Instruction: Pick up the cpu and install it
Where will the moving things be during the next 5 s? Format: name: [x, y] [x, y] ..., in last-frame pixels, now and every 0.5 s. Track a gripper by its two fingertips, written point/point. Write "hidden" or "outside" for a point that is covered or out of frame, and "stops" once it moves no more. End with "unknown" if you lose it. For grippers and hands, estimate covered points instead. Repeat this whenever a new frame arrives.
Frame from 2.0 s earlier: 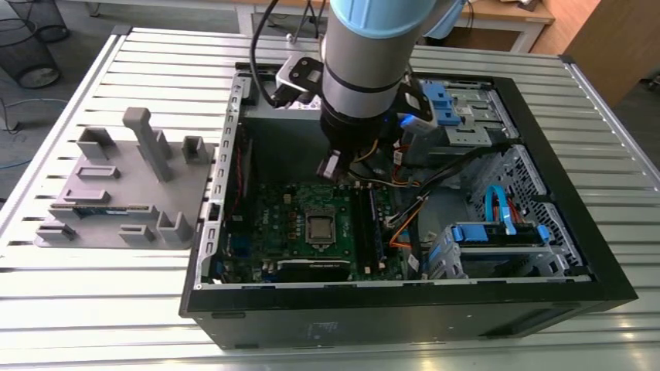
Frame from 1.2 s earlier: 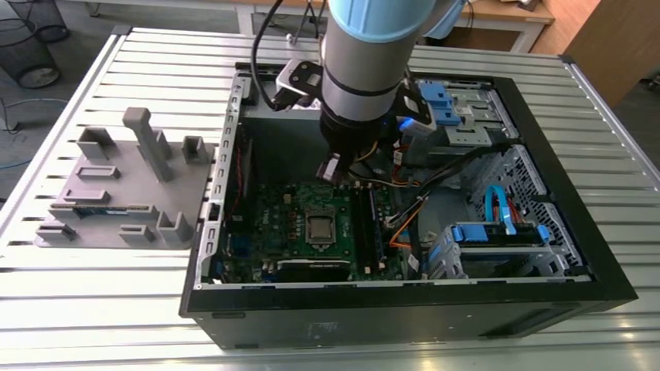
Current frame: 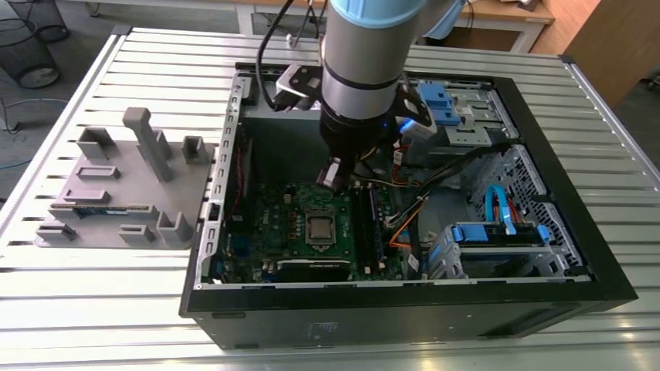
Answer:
gripper: [343, 187]/[343, 188] [343, 191]/[343, 191] [343, 193]/[343, 194] [343, 199]/[343, 199] [344, 204]/[344, 205] [344, 208]/[344, 208] stops

